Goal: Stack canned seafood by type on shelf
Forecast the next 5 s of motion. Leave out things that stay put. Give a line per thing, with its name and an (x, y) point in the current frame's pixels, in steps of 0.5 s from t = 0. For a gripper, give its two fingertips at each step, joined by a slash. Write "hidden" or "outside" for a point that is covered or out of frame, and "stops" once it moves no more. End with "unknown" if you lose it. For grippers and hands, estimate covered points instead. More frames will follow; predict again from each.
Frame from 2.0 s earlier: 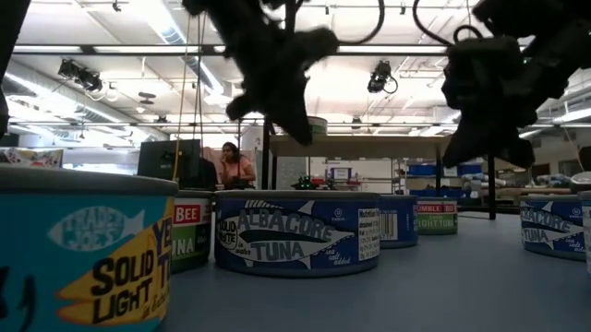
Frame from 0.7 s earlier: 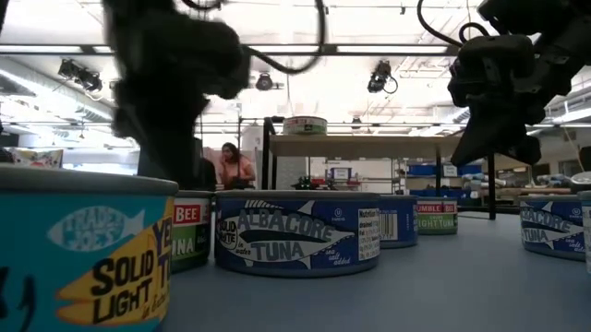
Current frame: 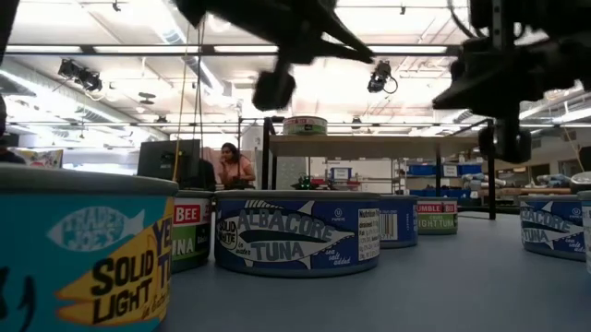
green Bumble Bee tuna can: (419, 216) (419, 216) (418, 216) (416, 216) (416, 216) (416, 216) (415, 216) (412, 215) (409, 212) stops
robot's left gripper: (379, 52)/(379, 52) (346, 123)/(346, 123) (344, 133)/(344, 133) (336, 154)/(337, 153) (348, 148)/(349, 148) (396, 166)/(396, 165) (382, 189)/(382, 189) (365, 204)/(365, 204) (363, 207)/(363, 207) (361, 209)/(361, 209) (358, 212)/(358, 212)
robot's right gripper: (437, 106)/(437, 106) (453, 168)/(453, 168) (445, 194)/(445, 194) (442, 198)/(442, 198) (438, 196)/(438, 196) (437, 195)/(437, 195) (436, 194)/(436, 194) (432, 178)/(433, 180) (454, 160)/(460, 181) (443, 166)/(462, 202) (427, 176)/(448, 213)

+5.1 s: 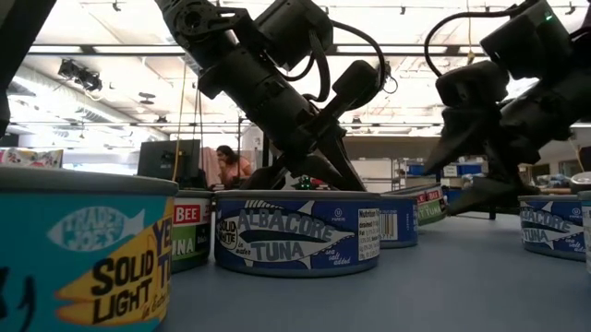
green Bumble Bee tuna can: (407, 207) (406, 207) (399, 199) (391, 167) (350, 105) (323, 79) (312, 94) (304, 103) (308, 106) (308, 103) (303, 104)
robot's left gripper: (358, 212)/(358, 212) (357, 213)/(357, 213) (362, 209)/(362, 209) (373, 125)/(374, 122) (306, 1)/(306, 0) (263, 18)/(265, 14) (257, 29)/(269, 9) (257, 31)/(269, 11) (257, 35)/(269, 17) (267, 45)/(280, 27) (269, 46)/(281, 27)
robot's right gripper: (420, 173)/(441, 211) (408, 180)/(427, 217) (412, 187)/(422, 207) (407, 155)/(416, 177) (360, 71)/(364, 92) (331, 65)/(337, 79) (314, 77)/(319, 90) (314, 90)/(320, 102) stops

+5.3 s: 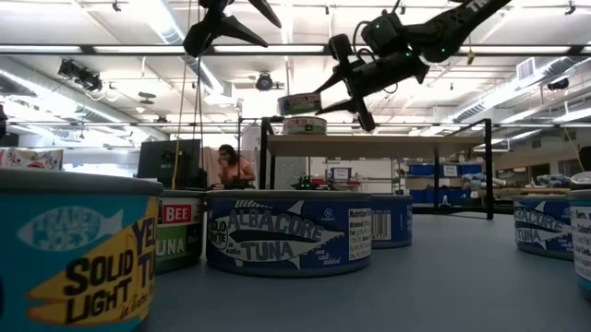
green Bumble Bee tuna can: (300, 104) (305, 107) (303, 101) (293, 94) (301, 104) (304, 107) (304, 106) (303, 104) (301, 107) stops

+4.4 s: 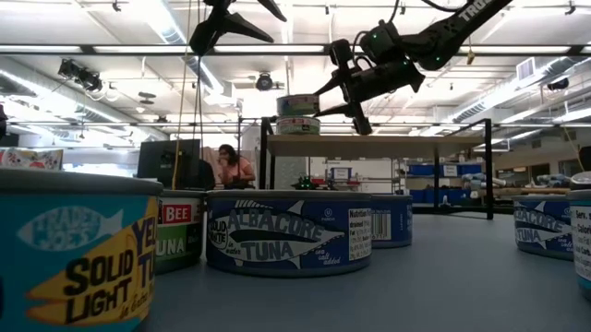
blue albacore tuna can: (575, 228) (575, 228) (575, 228) (575, 228) (575, 228) (575, 228) (575, 228) (575, 228) (575, 228) (575, 228) (549, 225)
robot's left gripper: (274, 41)/(286, 22) (274, 41)/(286, 23) (274, 41)/(286, 23) (274, 41)/(286, 23) (274, 41)/(286, 22) (275, 41)/(286, 22) (281, 29)/(291, 8) (284, 7)/outside outside outside outside
robot's right gripper: (307, 95)/(311, 108) (308, 101)/(312, 114) (307, 101)/(312, 114) (308, 98)/(316, 121) (310, 98)/(317, 119) (313, 99)/(323, 119) (352, 66)/(358, 82) (462, 62)/(458, 88) outside outside/(589, 178) (521, 189)/(516, 206)

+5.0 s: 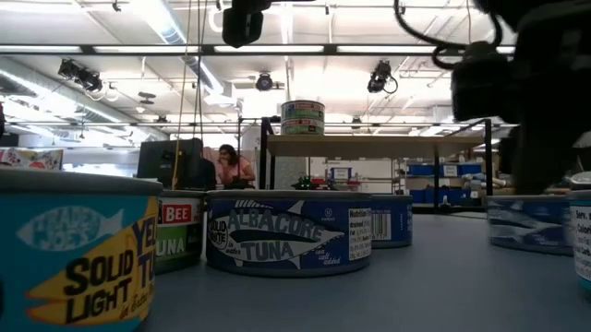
blue albacore tuna can: (549, 225) (495, 220) (442, 215) (421, 213) (421, 213) (421, 213) (421, 213) (421, 213) (404, 198) (395, 189) (396, 190)
robot's left gripper: outside (317, 3)/outside (377, 83)/(390, 53) (372, 154)/(385, 134) (388, 155)/(390, 151) (391, 153)/(391, 152) (397, 163)/(397, 163) (393, 183)/(393, 183) (382, 202)/(382, 202) stops
robot's right gripper: (521, 189)/(516, 206) (420, 184)/(427, 195) (405, 102)/(412, 119) (424, 108)/(431, 123) (432, 106)/(439, 122) (440, 117)/(446, 137) (445, 134)/(453, 153) (445, 134)/(453, 153) (447, 137)/(455, 156) (440, 129)/(445, 148) (452, 124)/(441, 138)

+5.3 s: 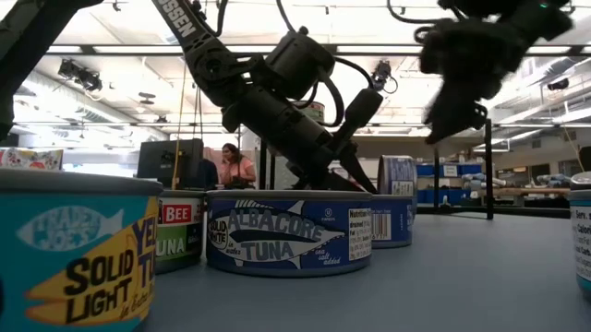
blue albacore tuna can: (397, 190) (397, 190) (398, 191) (394, 190) (396, 182) (402, 107) (377, 85) (345, 81) (321, 83) (307, 99) (303, 105)
robot's left gripper: (384, 200)/(384, 200) (391, 192)/(391, 192) (394, 187)/(394, 187) (389, 196)/(389, 196) (396, 188)/(396, 188) (386, 93)/(386, 93) outside outside outside stops
robot's right gripper: (422, 118)/(425, 139) (402, 132)/(417, 156) (399, 150)/(417, 171) (388, 170)/(405, 186) (396, 166)/(406, 176) (415, 85)/(424, 99) (380, 40)/(382, 57) (355, 49)/(355, 66) (336, 62)/(333, 78) (318, 86)/(316, 102) (316, 86)/(314, 102)

